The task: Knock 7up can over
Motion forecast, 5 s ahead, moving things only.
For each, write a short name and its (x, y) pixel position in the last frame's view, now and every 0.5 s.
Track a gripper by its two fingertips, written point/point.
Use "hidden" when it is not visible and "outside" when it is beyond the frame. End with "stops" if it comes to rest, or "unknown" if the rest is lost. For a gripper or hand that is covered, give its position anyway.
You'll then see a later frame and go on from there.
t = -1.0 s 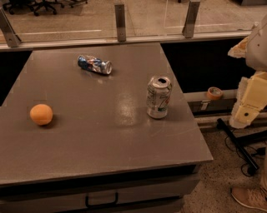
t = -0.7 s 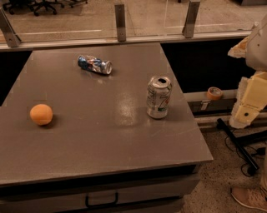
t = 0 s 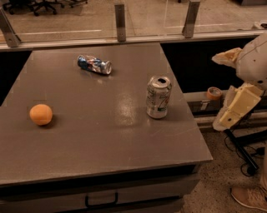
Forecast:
silver 7up can: (159, 97) (159, 97) (159, 97) (158, 97) (158, 97) (154, 97) (145, 97) (124, 100) (108, 108) (114, 113) (120, 118)
robot gripper: (213, 59)/(216, 128) (200, 64)/(202, 128) (186, 69)/(188, 128) (174, 74)/(174, 125) (163, 77)/(159, 115) (153, 80)/(146, 108) (143, 80)/(137, 106) (115, 86)/(119, 114) (94, 95)/(105, 125) (103, 103)/(115, 130) (113, 111)/(125, 134)

